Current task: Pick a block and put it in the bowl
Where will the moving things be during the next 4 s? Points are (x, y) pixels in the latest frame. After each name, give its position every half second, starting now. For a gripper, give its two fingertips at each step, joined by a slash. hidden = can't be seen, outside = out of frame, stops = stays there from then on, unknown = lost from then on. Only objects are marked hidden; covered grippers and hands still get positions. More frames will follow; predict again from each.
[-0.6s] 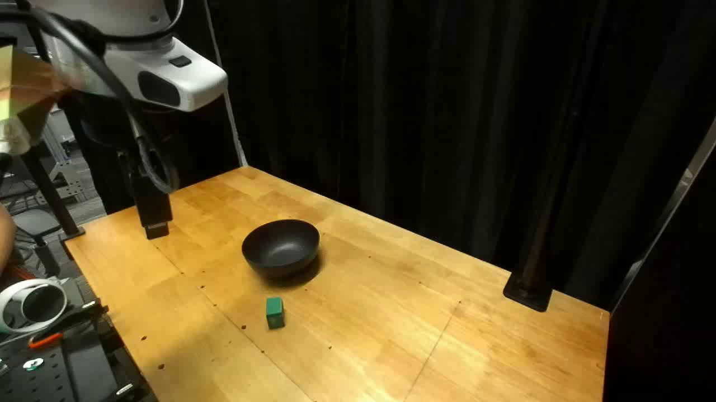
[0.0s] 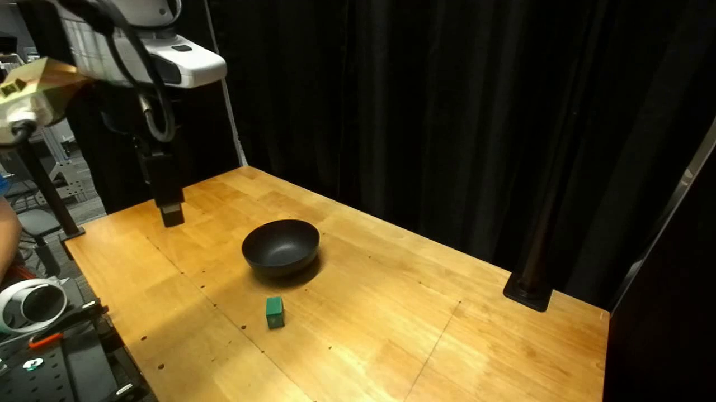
green block: (275, 313) (275, 313) (275, 313) (275, 313) (275, 313) (280, 305) (281, 280) (269, 234) (258, 240)
gripper: (175, 225)/(164, 193) (217, 231)/(211, 219) (236, 294)/(239, 279) (250, 324)/(258, 298) (257, 334)/(268, 305) (274, 329)/(280, 314) (283, 301)/(289, 287) (263, 234)/(267, 223) (249, 231)/(252, 215)

